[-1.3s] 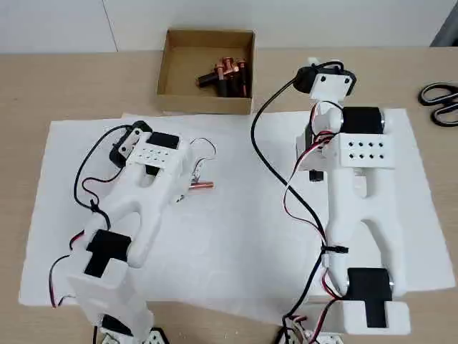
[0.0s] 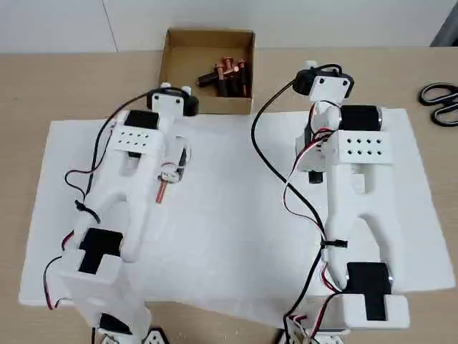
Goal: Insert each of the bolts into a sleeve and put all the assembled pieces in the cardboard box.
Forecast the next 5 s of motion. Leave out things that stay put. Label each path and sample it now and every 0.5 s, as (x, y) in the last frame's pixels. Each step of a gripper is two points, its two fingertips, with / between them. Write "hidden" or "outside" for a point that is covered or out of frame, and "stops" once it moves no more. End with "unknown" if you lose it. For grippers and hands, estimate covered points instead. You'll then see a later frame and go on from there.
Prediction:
copper bolt: (163, 187) (164, 190) (165, 193) (166, 191) (163, 171) (160, 152) (170, 154) (155, 150) (152, 153) (160, 154) (177, 155)
black sleeve: (316, 172) (315, 172) (315, 172) (315, 172) hidden hidden (320, 180) (310, 188) (276, 196) (251, 200) (239, 205)
left gripper: (157, 183)/(170, 185) (160, 184)/(171, 186) (162, 185)/(172, 187) (163, 182)/(172, 184) (160, 162)/(169, 164) (157, 142)/(167, 144) (166, 143)/(176, 145) (150, 147)/(162, 150) (146, 152)/(159, 154) (154, 152)/(169, 153) (171, 153)/(187, 152)
right gripper: (307, 168)/(323, 168) (307, 168)/(323, 168) (307, 168)/(323, 168) (308, 167)/(324, 167) (312, 161)/(329, 161) (317, 156)/(334, 156) (306, 176)/(330, 176) (300, 179)/(320, 180) (265, 189)/(285, 186) (238, 195)/(260, 191) (225, 202)/(248, 196)

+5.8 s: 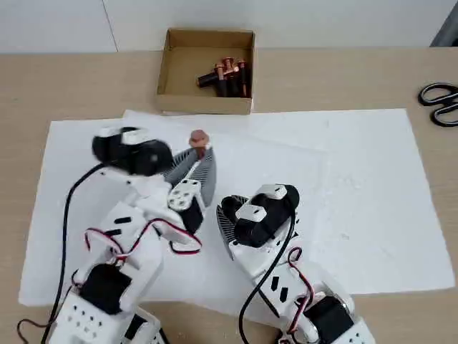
copper bolt: (200, 149) (213, 151) (222, 157) (226, 166) (228, 176) (227, 186) (227, 195) (229, 203) (230, 204) (265, 191) (271, 143)
black sleeve: (231, 208) (232, 208) (233, 208) (233, 209) hidden hidden hidden (231, 210) (231, 210) (266, 198) (272, 151)
left gripper: (195, 148)/(211, 147) (208, 150)/(224, 150) (217, 156)/(233, 157) (221, 165)/(237, 167) (222, 175)/(238, 177) (221, 184)/(236, 188) (219, 190)/(236, 195) (218, 191)/(239, 199) (180, 175)/(202, 181) (97, 176)/(122, 174) (69, 184)/(95, 179)
right gripper: (218, 205)/(239, 196) (219, 205)/(239, 196) (220, 206)/(239, 196) (220, 206)/(240, 196) (220, 206)/(240, 196) (220, 206)/(240, 197) (219, 206)/(239, 197) (220, 206)/(240, 196) (219, 205)/(240, 196) (255, 190)/(275, 186) (261, 145)/(281, 141)

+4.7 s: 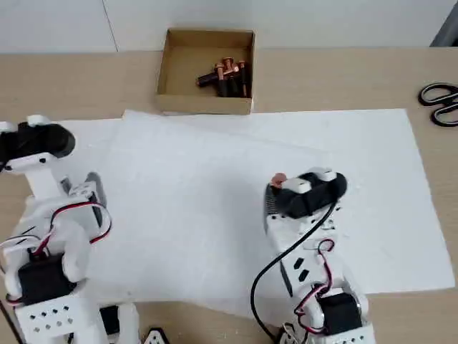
copper bolt: (279, 186) (268, 122) (256, 58) hidden hidden hidden hidden hidden hidden hidden hidden
black sleeve: (279, 193) (269, 129) (258, 66) (222, 62) (204, 64) (210, 69) (215, 75) hidden hidden hidden hidden
left gripper: (67, 177)/(93, 172) (70, 187)/(96, 182) (73, 197)/(99, 193) (73, 197)/(100, 193) (73, 197)/(100, 193) (73, 197)/(100, 193) (73, 197)/(100, 193) (73, 197)/(100, 193) (69, 191)/(96, 187) (81, 186)/(102, 184) (104, 183)/(117, 184)
right gripper: (268, 184)/(288, 182) (257, 125)/(277, 121) (246, 65)/(266, 60) (212, 61)/(229, 57) (195, 62)/(211, 58) (202, 68)/(217, 64) (205, 73)/(223, 69) (201, 75)/(224, 68) (221, 65)/(247, 59) (269, 104)/(307, 100) (326, 178)/(381, 179)

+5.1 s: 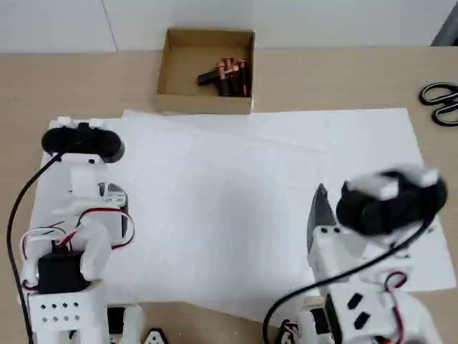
left gripper: (102, 183)/(112, 183) (92, 207)/(104, 204) (104, 206)/(114, 205) (118, 216)/(128, 216) (124, 220)/(133, 220) stops
right gripper: (321, 183)/(348, 182) (339, 188)/(351, 188) (328, 209)/(339, 209) (324, 216)/(334, 216) stops

